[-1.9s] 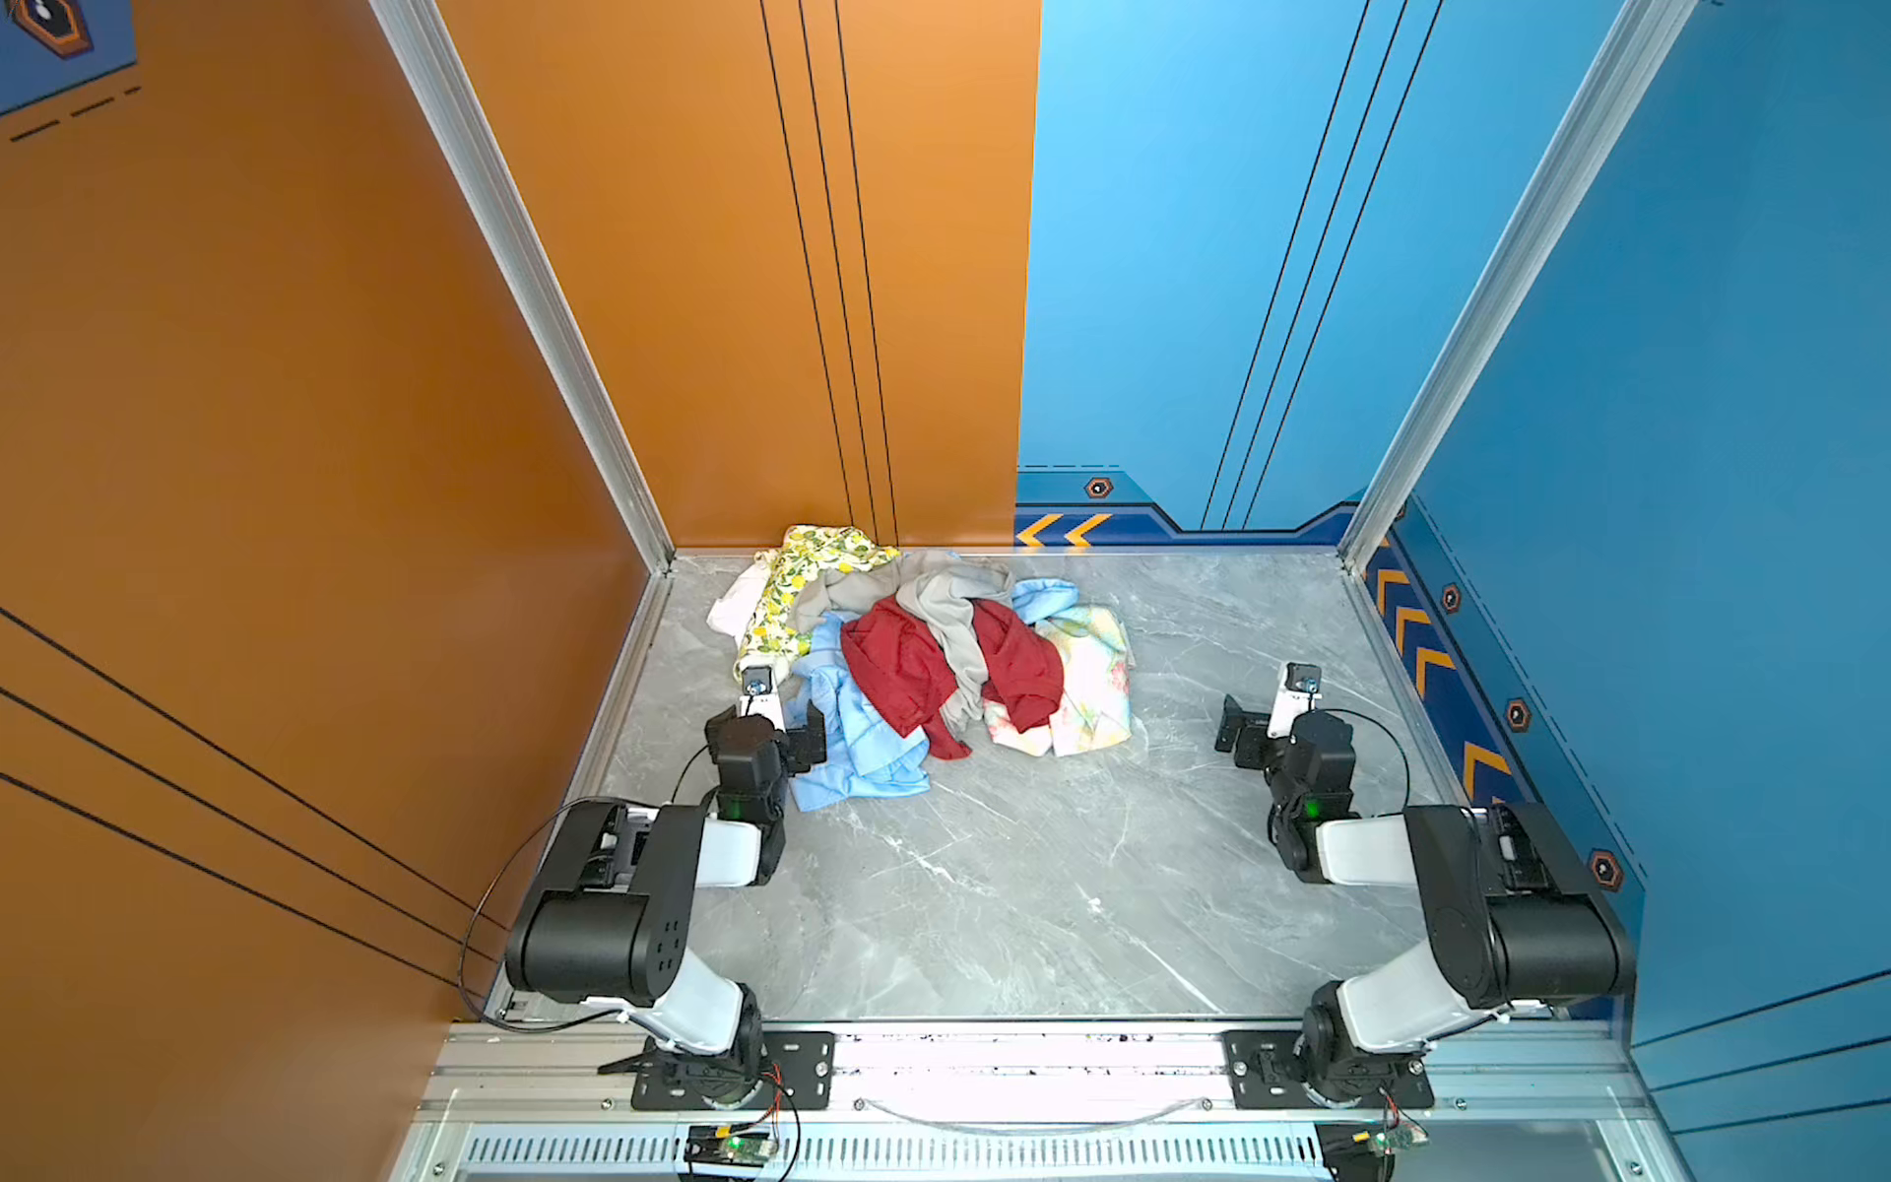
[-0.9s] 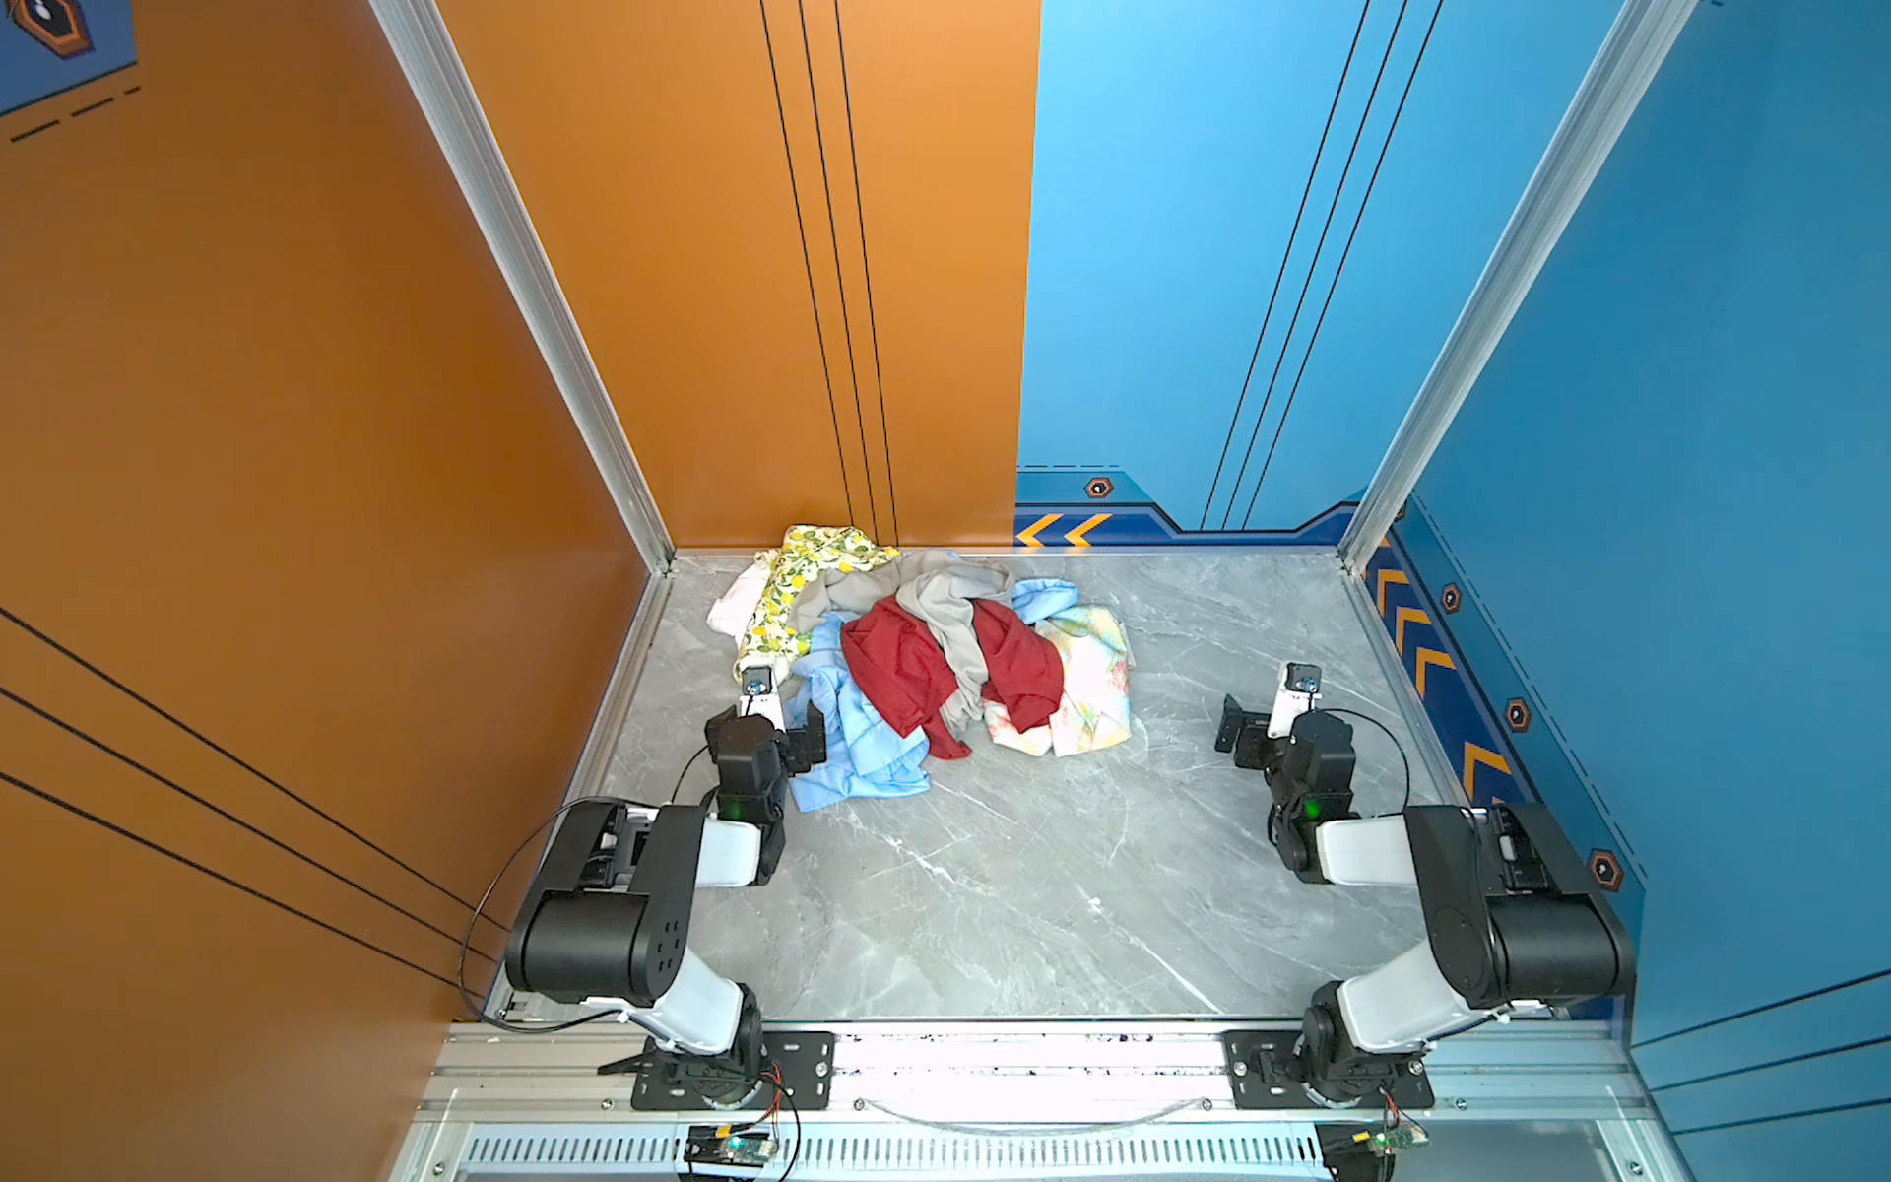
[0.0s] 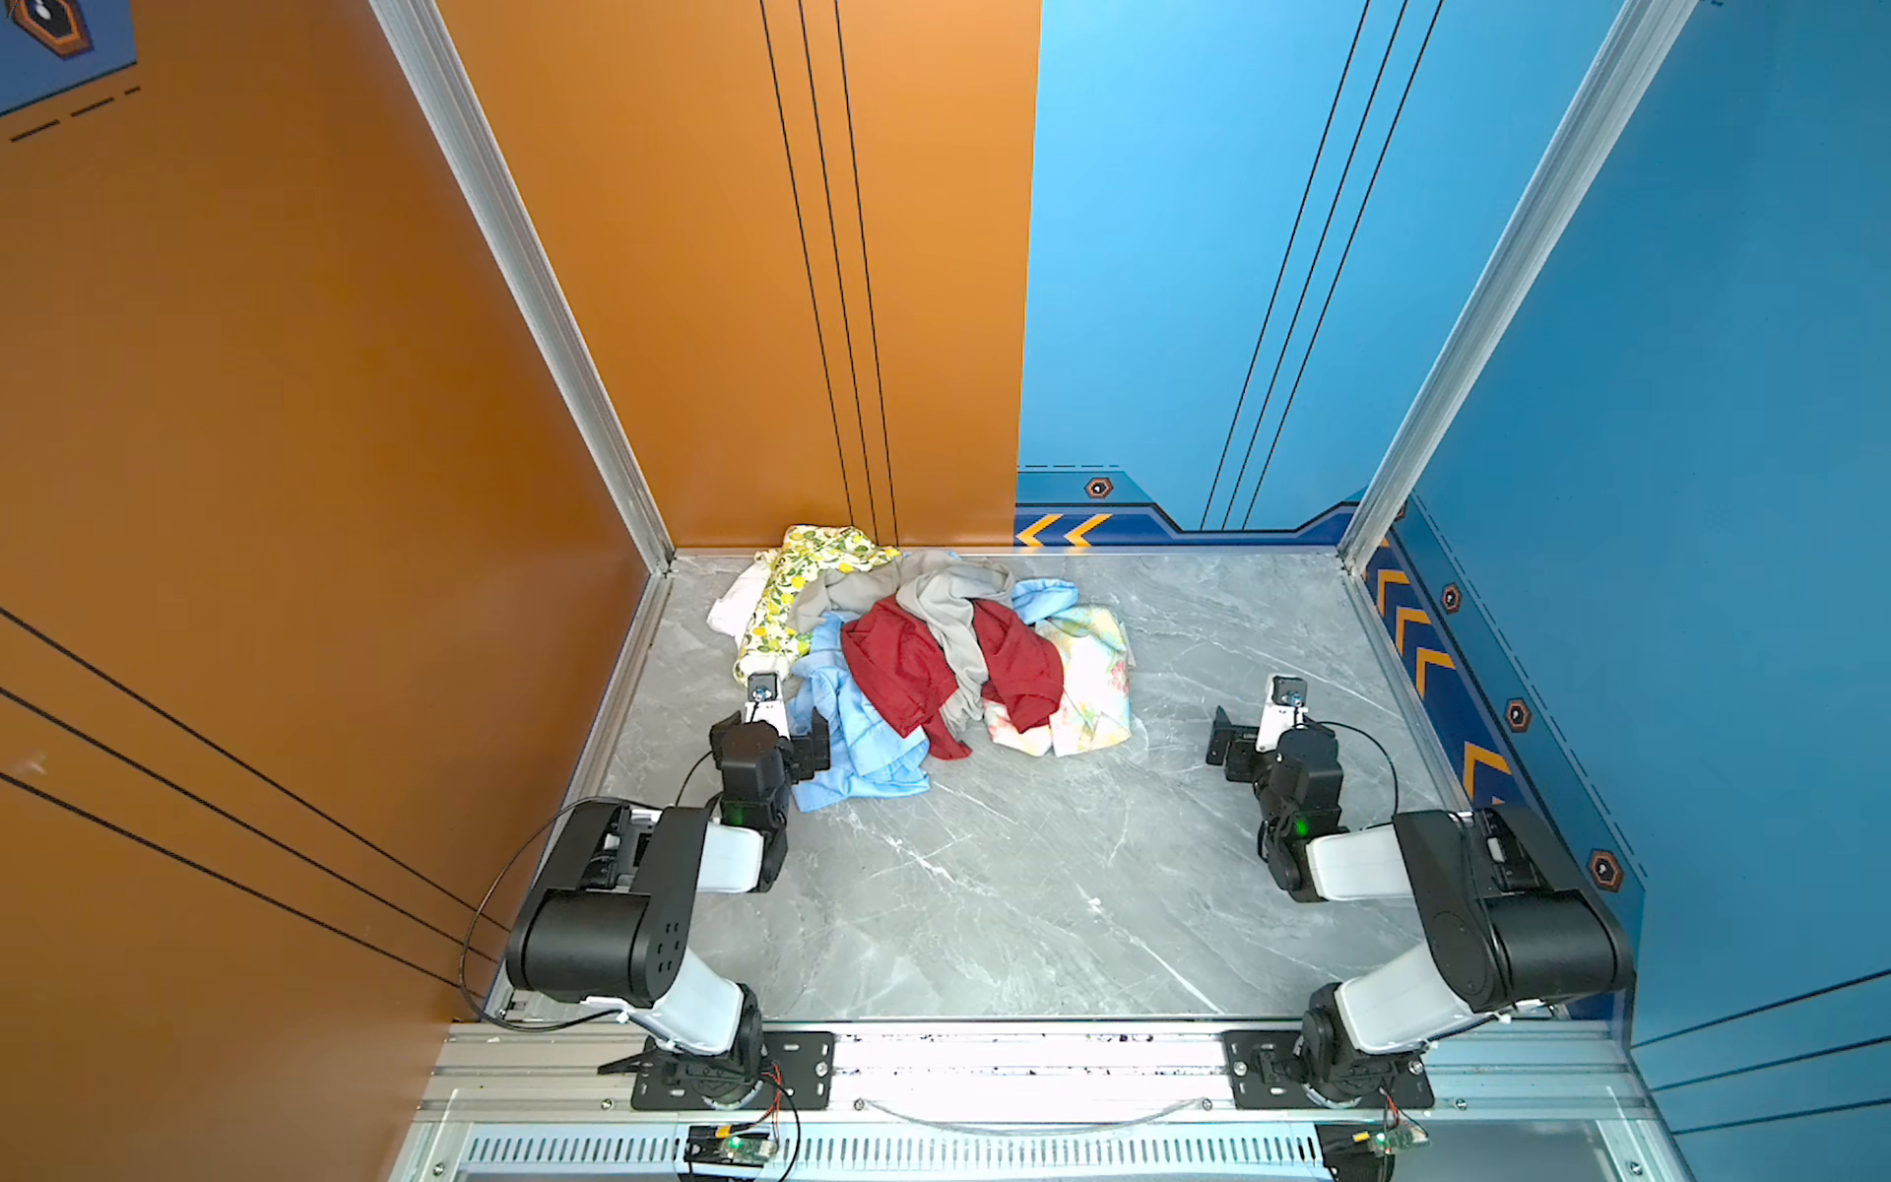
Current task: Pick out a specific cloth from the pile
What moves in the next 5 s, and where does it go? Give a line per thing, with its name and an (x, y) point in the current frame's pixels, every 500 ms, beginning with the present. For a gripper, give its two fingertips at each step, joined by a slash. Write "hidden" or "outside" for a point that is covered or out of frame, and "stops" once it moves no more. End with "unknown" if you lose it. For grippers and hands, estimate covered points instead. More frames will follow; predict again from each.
left gripper: (733, 712)/(818, 709) (736, 694)/(824, 691) (721, 670)/(805, 664) (776, 684)/(817, 695) (823, 704)/(842, 746) (853, 706)/(864, 752) (867, 698)/(872, 748) (873, 677)/(874, 725) (872, 676)/(873, 717) (862, 684)/(865, 709) (842, 644)/(845, 663)
right gripper: (1217, 709)/(1300, 718) (1229, 700)/(1315, 712) (1249, 658)/(1332, 678) (1161, 682)/(1236, 682) (1073, 742)/(1135, 717) (1050, 766)/(1112, 733) (1039, 770)/(1103, 737) (1037, 768)/(1102, 736) (1036, 768)/(1102, 736) (1036, 763)/(1103, 732) (1047, 739)/(1109, 716)

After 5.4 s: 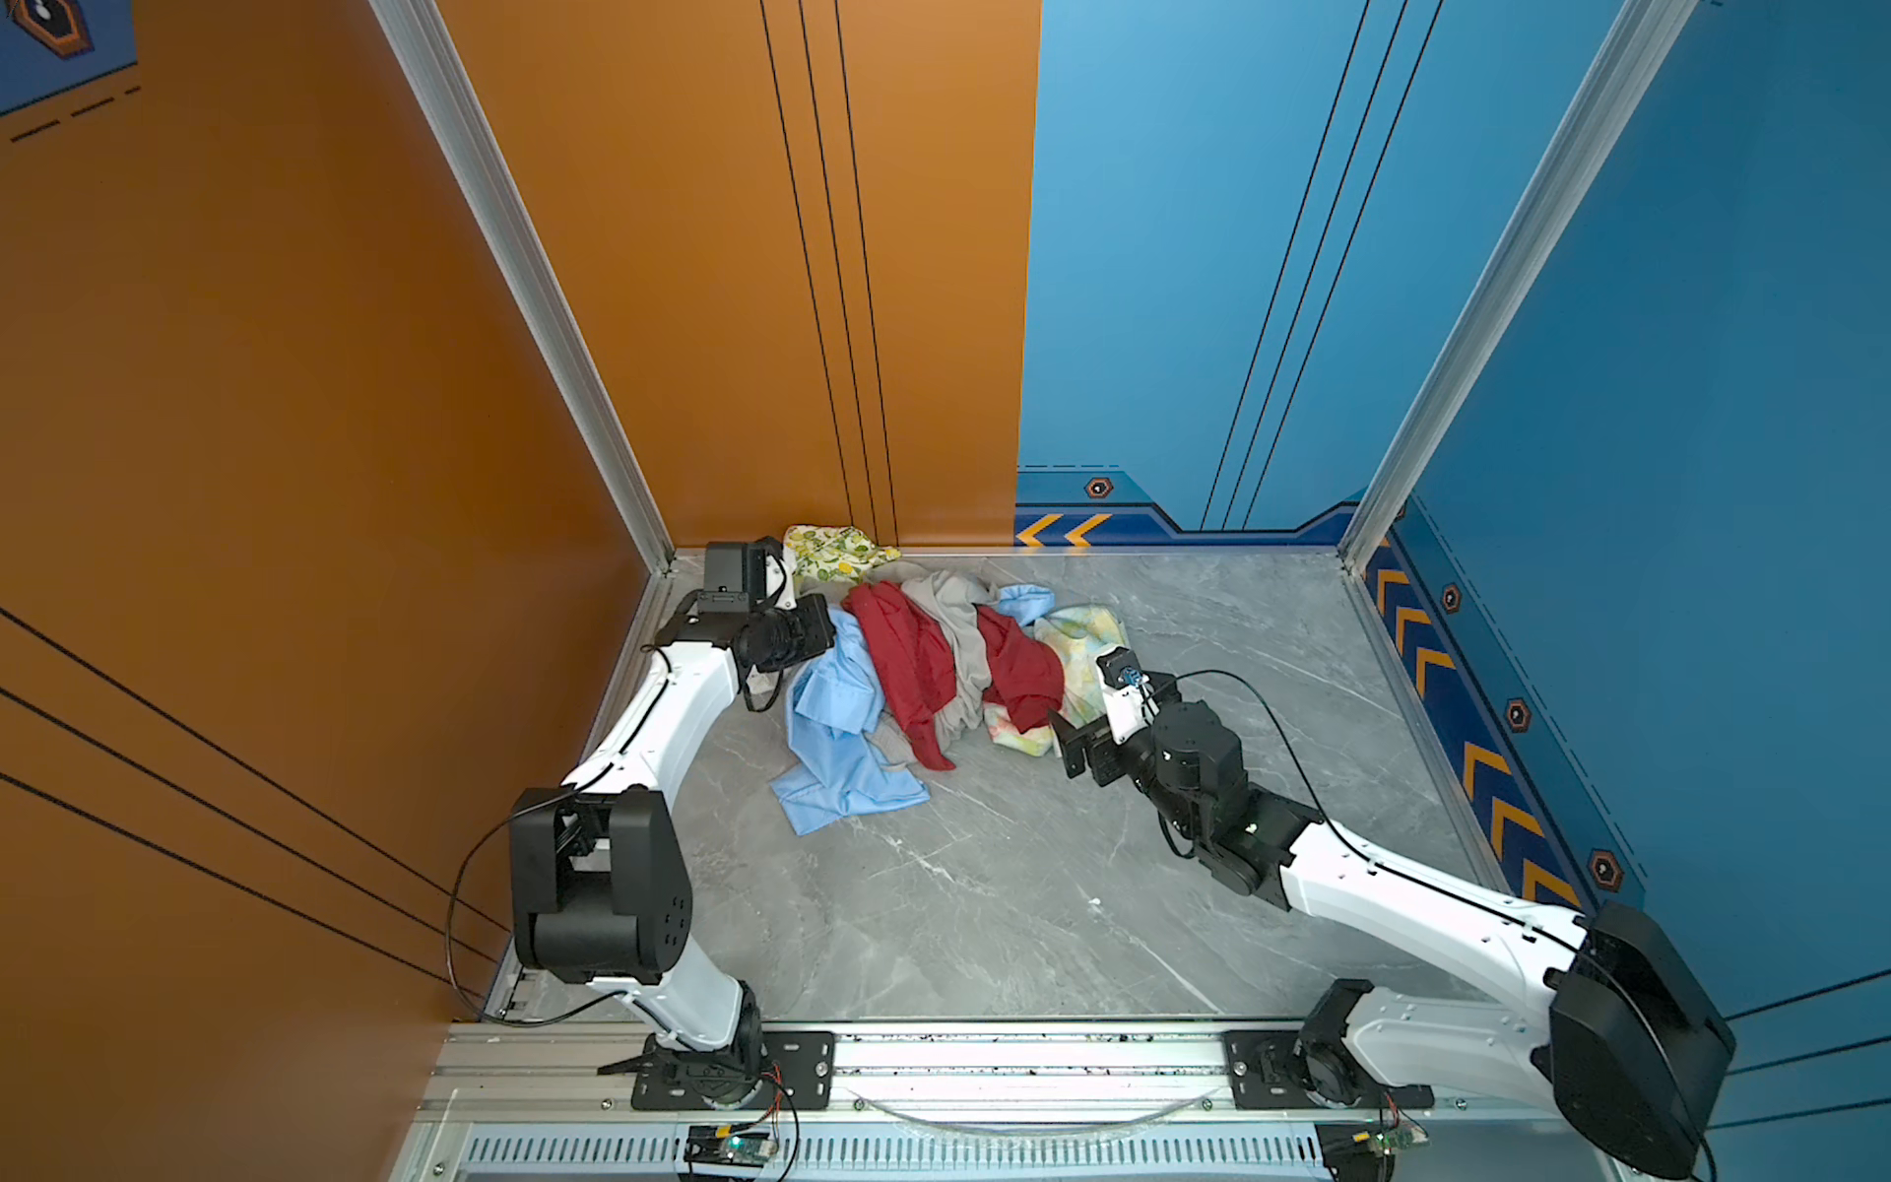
light blue shirt: (863, 715) (827, 654) (817, 578) (871, 539) (878, 595) (869, 626) (887, 597) (928, 555) (1079, 470) (1297, 479) (1490, 575)
left gripper: (827, 615)/(830, 629) (810, 503)/(813, 520) (812, 406)/(814, 424) (863, 404)/(863, 422) (893, 483)/(893, 501) (916, 532)/(916, 553) (913, 553)/(904, 595) (912, 577)/(896, 635) (930, 609)/(913, 662) (1004, 646)/(984, 696) (1061, 672)/(1034, 719)
right gripper: (1055, 721)/(1114, 703) (1034, 693)/(1091, 676) (983, 665)/(1038, 650) (873, 641)/(928, 627) (884, 591)/(942, 584) (904, 600)/(951, 582) (932, 572)/(961, 564) (977, 530)/(992, 530) (1112, 438)/(1126, 438) (1329, 445)/(1344, 444) (1489, 550)/(1503, 547)

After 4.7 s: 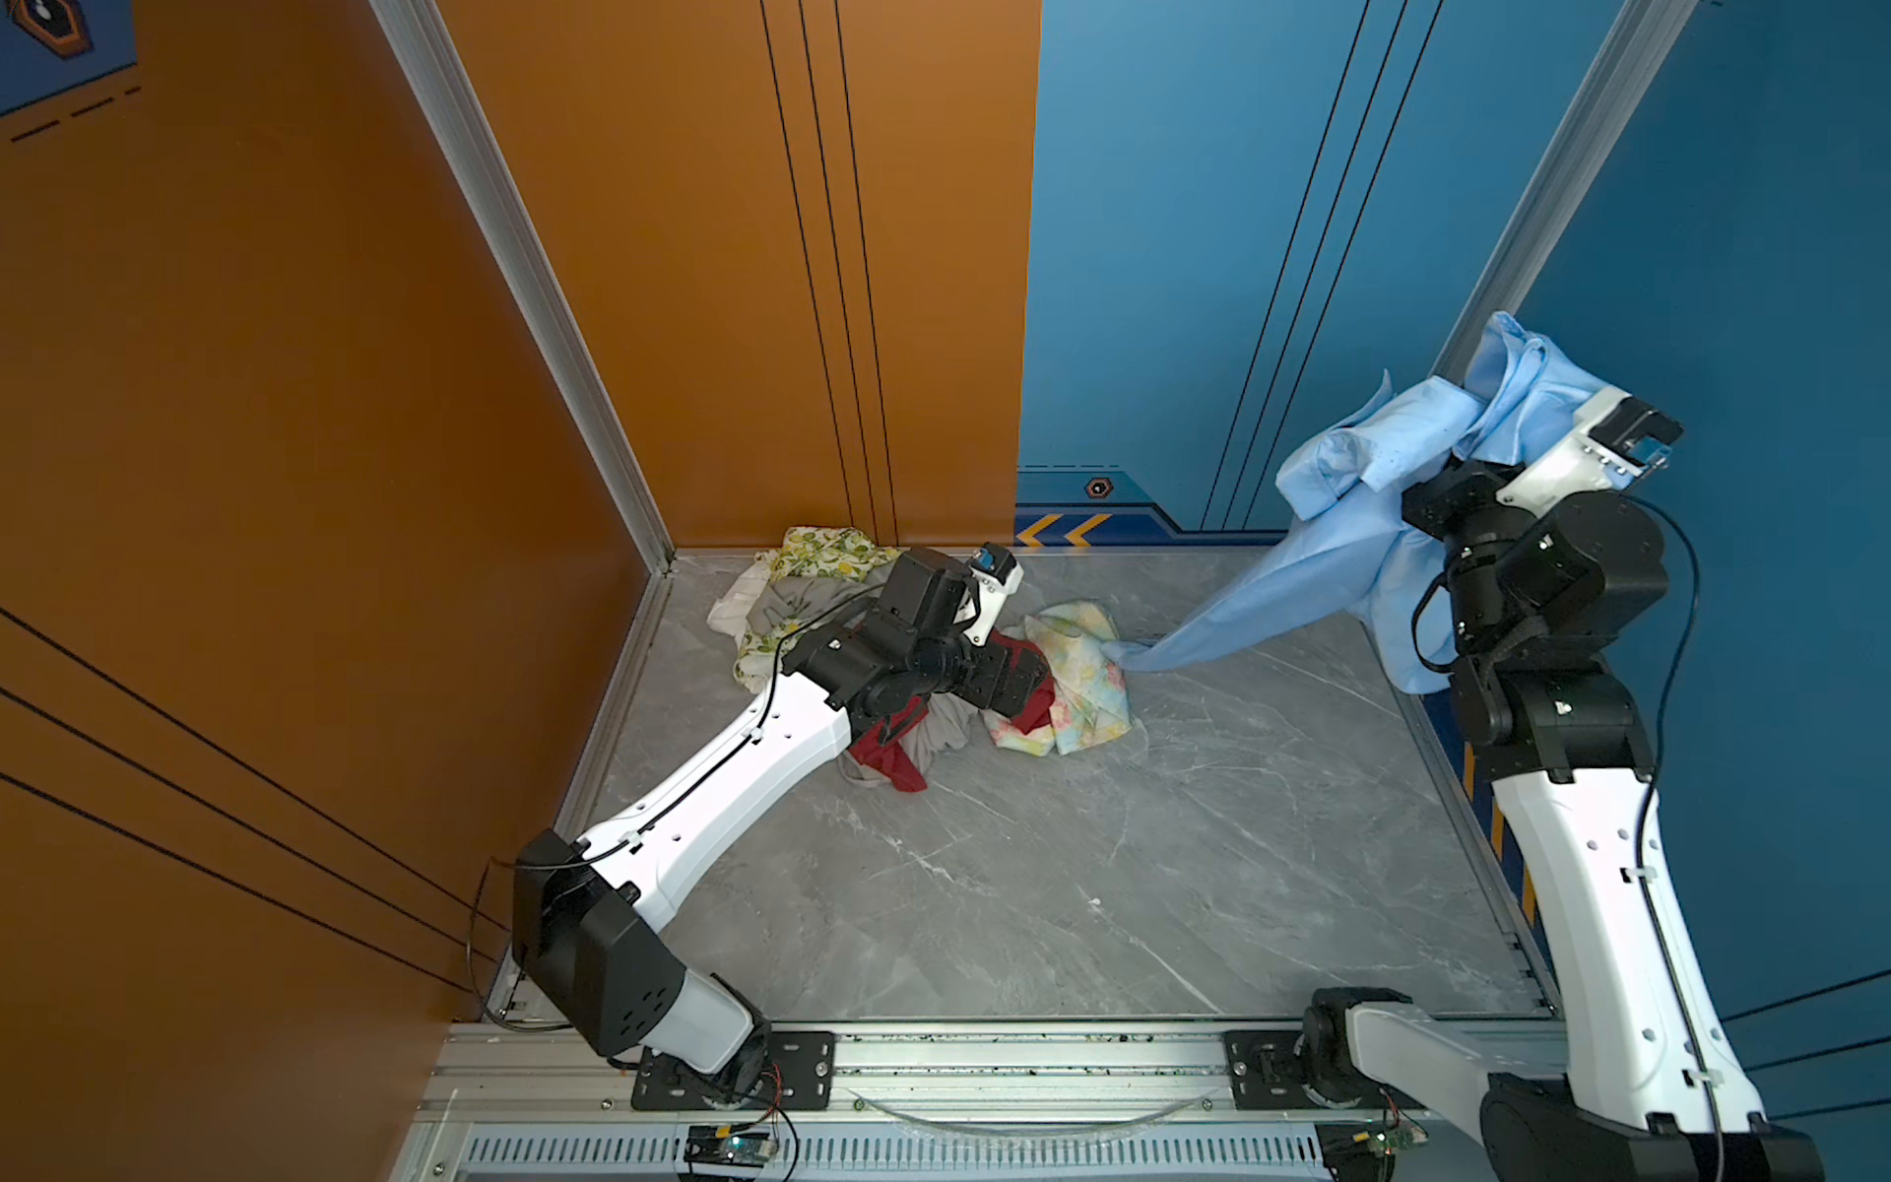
light blue shirt: (1400, 511) (1546, 627) (1388, 676) (1375, 713) (1355, 771) (1328, 827) (1322, 842) stops
left gripper: (1046, 665)/(1022, 712) (1072, 677)/(1043, 725) (1066, 689)/(1037, 736) (1061, 695)/(1031, 745) (1061, 699)/(1029, 750) (1055, 702)/(1025, 753) (1055, 698)/(1025, 751) (1046, 691)/(1021, 743) (1030, 678)/(1011, 729) (1026, 673)/(1007, 727) (1012, 668)/(992, 725)
right gripper: (1433, 476)/(1448, 473) (1521, 607)/(1536, 604) (1383, 631)/(1397, 628) (1378, 660)/(1393, 657) (1350, 716)/(1365, 713) (1315, 775)/(1330, 773) (1303, 811)/(1317, 808) (1289, 825)/(1304, 822) (1282, 819)/(1304, 822) (1286, 788)/(1323, 806) (1299, 753)/(1353, 767)

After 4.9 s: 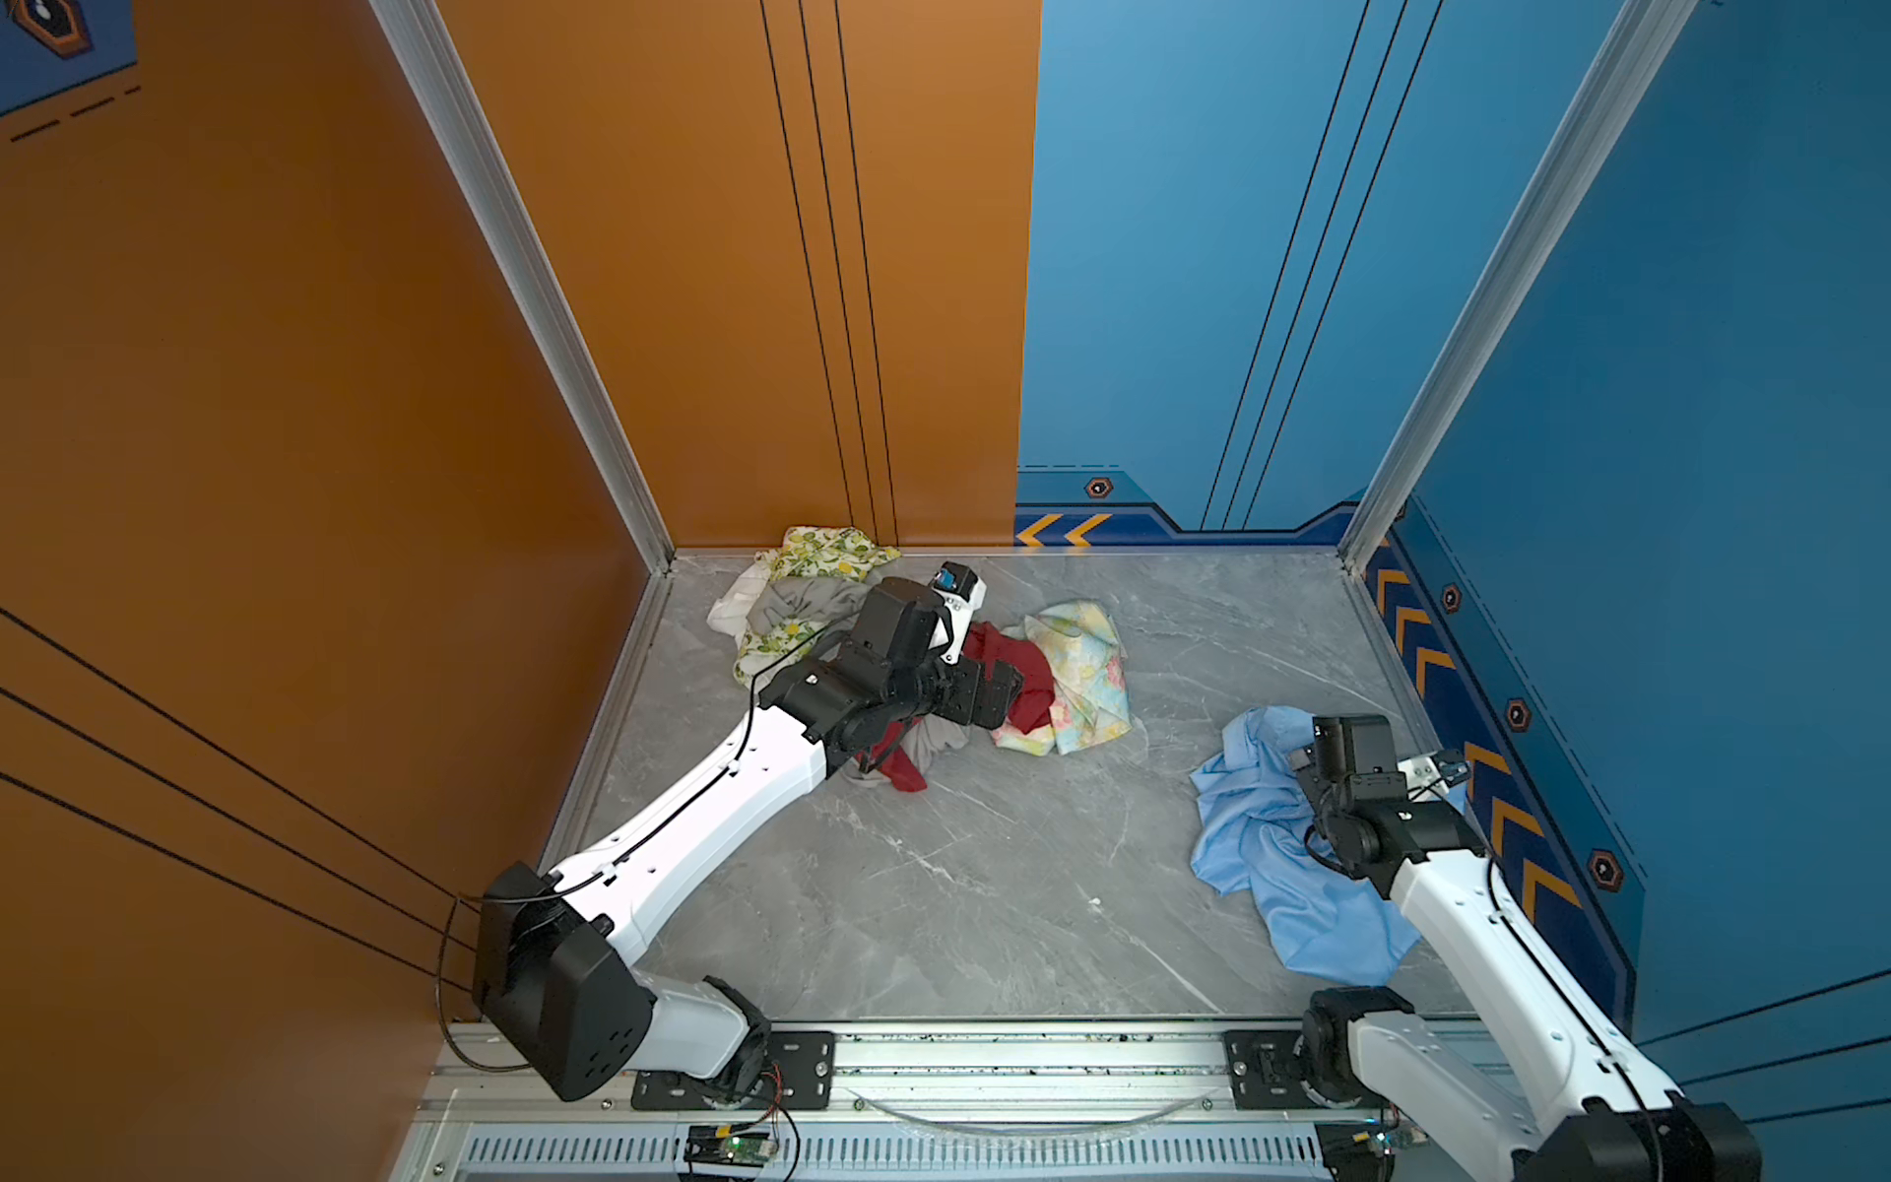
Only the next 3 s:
left gripper: (1019, 671)/(999, 727) (990, 662)/(972, 721) (922, 645)/(913, 706) (819, 661)/(842, 682) (750, 699)/(812, 699) (726, 712)/(807, 707) (726, 711)/(809, 705)
right gripper: (1297, 768)/(1347, 780) (1303, 712)/(1368, 730) (1278, 657)/(1353, 679) (1257, 646)/(1339, 663) (1257, 675)/(1339, 690) (1250, 699)/(1333, 712) (1236, 708)/(1318, 718)

